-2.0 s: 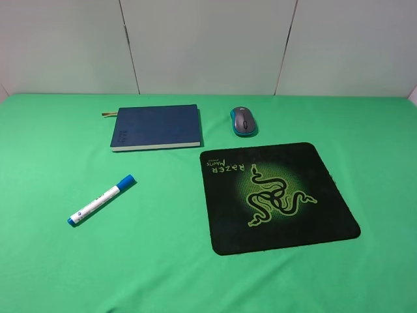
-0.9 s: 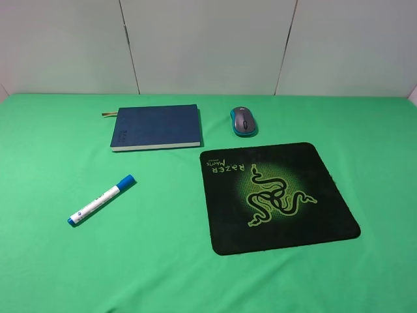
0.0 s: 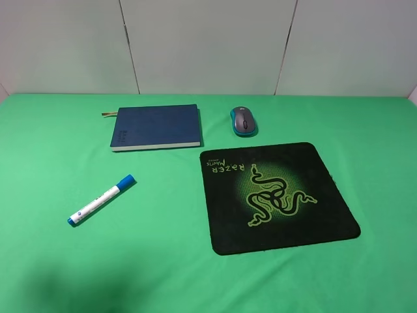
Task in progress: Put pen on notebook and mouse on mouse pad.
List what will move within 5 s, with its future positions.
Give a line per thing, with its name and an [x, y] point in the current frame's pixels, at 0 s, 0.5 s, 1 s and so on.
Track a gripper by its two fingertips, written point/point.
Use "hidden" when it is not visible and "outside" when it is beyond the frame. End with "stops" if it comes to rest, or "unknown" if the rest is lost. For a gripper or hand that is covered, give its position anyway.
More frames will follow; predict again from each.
white marker pen with blue cap: [101, 200] [101, 200] [101, 200] [101, 200] [101, 200] [102, 202] [96, 184] [80, 143] [97, 125] [127, 117] [141, 120]
left gripper: outside [64, 200]/[7, 183] [109, 215]/[65, 193] [113, 219]/[78, 200] [107, 215]/[87, 203] [103, 212]/[95, 206] [96, 194]/[89, 189] [79, 154]/[72, 148] [95, 134]/[89, 129] [126, 125]/[121, 121] [140, 127]/[136, 123]

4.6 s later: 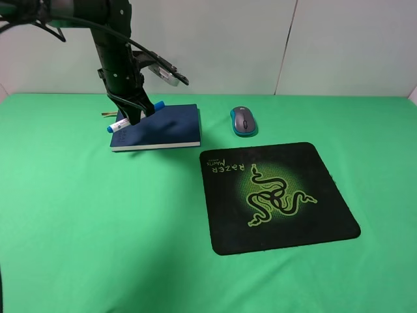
white marker pen with blue cap: [136, 117] [143, 121] [148, 124] stops
left gripper: [134, 125]/[130, 121] [142, 128]/[138, 124] [150, 132]/[139, 123] [158, 136]/[129, 116] [153, 119]/[120, 99] [129, 79]/[85, 58] [62, 61]/[14, 37] outside outside outside outside

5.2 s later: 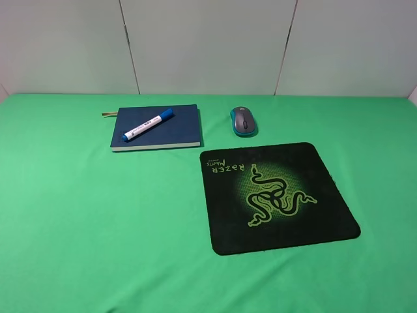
right gripper: outside outside outside outside [394, 70]/[416, 55] [325, 65]/[367, 50] [266, 68]/[311, 58] [238, 83]/[279, 78] [221, 101]/[259, 94] [220, 121]/[256, 112] [225, 129]/[259, 121]

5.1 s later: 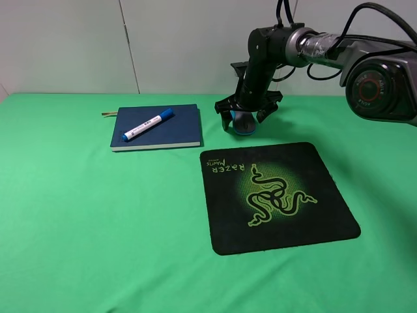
grey and teal mouse: [243, 121] [243, 120] [243, 118] [251, 96] [253, 103] [252, 122] [274, 162] [275, 178] [277, 183] stops
right gripper: [225, 130]/[260, 122] [231, 128]/[256, 121] [231, 127]/[255, 119] [236, 103]/[263, 96] [238, 112]/[267, 104] [237, 133]/[266, 124] [258, 173]/[289, 162] [259, 188]/[291, 177] [253, 191]/[300, 178] [251, 194]/[303, 180] [265, 182]/[317, 166]

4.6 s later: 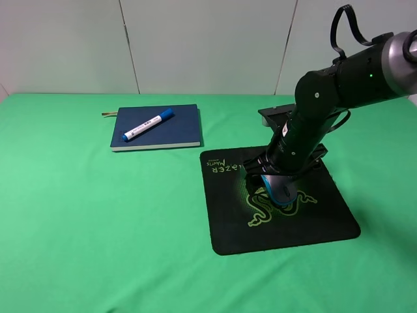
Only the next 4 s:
right gripper: [251, 194]/[303, 180] [267, 180]/[319, 164] [282, 166]/[334, 149] [348, 156]/[394, 136] outside outside outside outside outside

